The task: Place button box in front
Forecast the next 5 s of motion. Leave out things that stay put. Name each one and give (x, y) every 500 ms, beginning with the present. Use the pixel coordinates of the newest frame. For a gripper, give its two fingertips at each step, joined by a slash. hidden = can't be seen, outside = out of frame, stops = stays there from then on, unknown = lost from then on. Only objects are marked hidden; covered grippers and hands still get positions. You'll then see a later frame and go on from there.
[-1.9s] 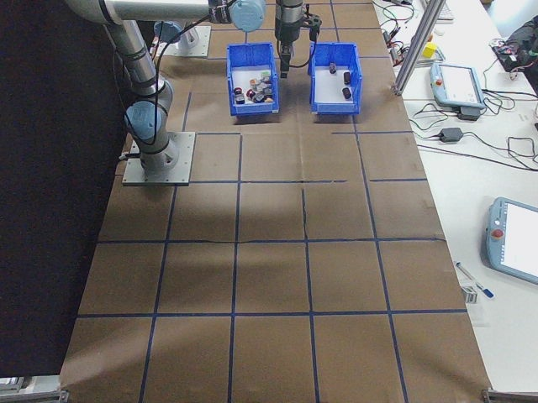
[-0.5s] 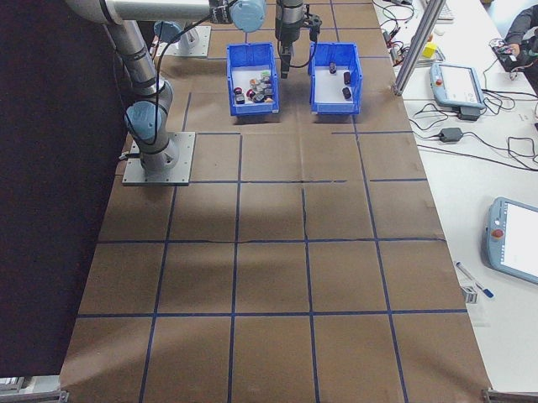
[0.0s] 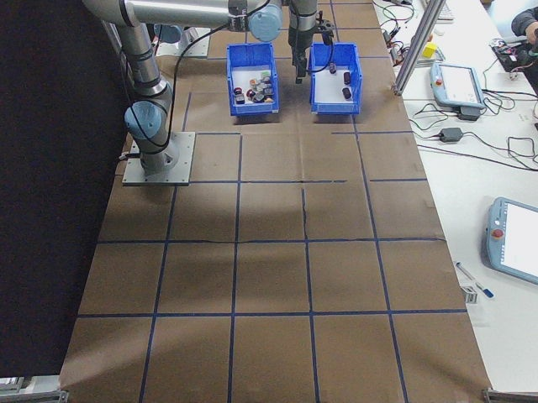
blue bin with coloured buttons: (253, 79) (253, 79) (253, 79) (253, 79) (253, 79) (253, 79) (253, 79) (255, 77) (265, 69) (281, 64) (301, 63)
blue bin with dark cylinders: (335, 78) (335, 78) (335, 78) (335, 78) (335, 78) (335, 78) (335, 78) (336, 77) (339, 73) (345, 81) (354, 99)
robot's left gripper: outside outside (241, 4)/(255, 11) (222, 28)/(242, 33) (215, 49)/(235, 52) (219, 58)/(239, 60) (226, 71)/(237, 71) (235, 76)/(235, 76) (243, 67)/(243, 67) (255, 56)/(255, 56) (273, 53)/(273, 53)
robot's right gripper: (296, 65)/(299, 83) (305, 65)/(317, 80) (315, 57)/(334, 67) (320, 50)/(341, 54) (310, 54)/(331, 56) (303, 59)/(323, 62) (307, 71)/(318, 72) (313, 70)/(315, 70) (316, 63)/(318, 63) (328, 64)/(329, 64) (341, 82)/(342, 82)

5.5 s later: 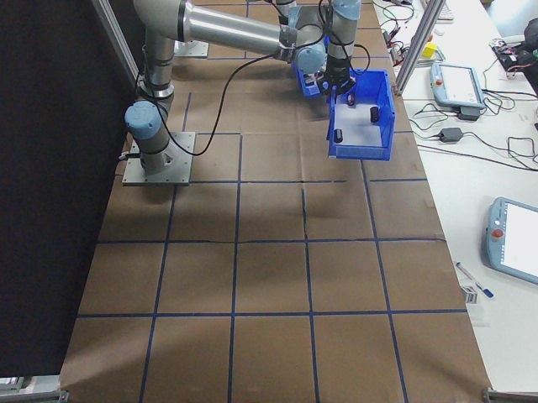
blue bin with coloured buttons: (319, 62) (331, 69) (337, 75) (335, 77) (332, 79) stops
blue bin with dark cylinders: (361, 115) (339, 129) (323, 139) (317, 140) (312, 141) (302, 140) (288, 137) (278, 129) (270, 112) (263, 96) (260, 91)
robot's left gripper: (296, 63)/(296, 63) (309, 73)/(309, 73) (311, 76)/(311, 76) (307, 77)/(316, 77) (296, 74)/(316, 76) (286, 36)/(305, 42) outside outside outside outside outside
robot's right gripper: (331, 102)/(333, 102) (308, 116)/(310, 117) (290, 126)/(292, 127) (285, 128)/(287, 129) (281, 129)/(283, 129) (277, 127)/(279, 127) (262, 125)/(264, 125) (248, 119)/(250, 119) (243, 103)/(245, 104) (240, 86)/(241, 86) (237, 84)/(239, 84)

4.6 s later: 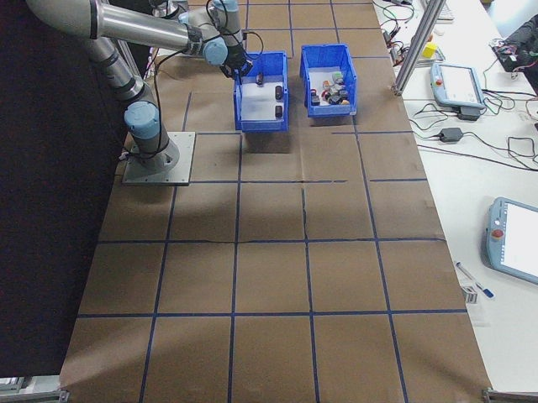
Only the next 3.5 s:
robot's right gripper: (239, 84)/(241, 84) (237, 84)/(239, 84) (228, 82)/(248, 82) (230, 76)/(251, 76) (235, 63)/(257, 63) (249, 67)/(269, 73) (264, 70)/(274, 85) (277, 66)/(275, 84)

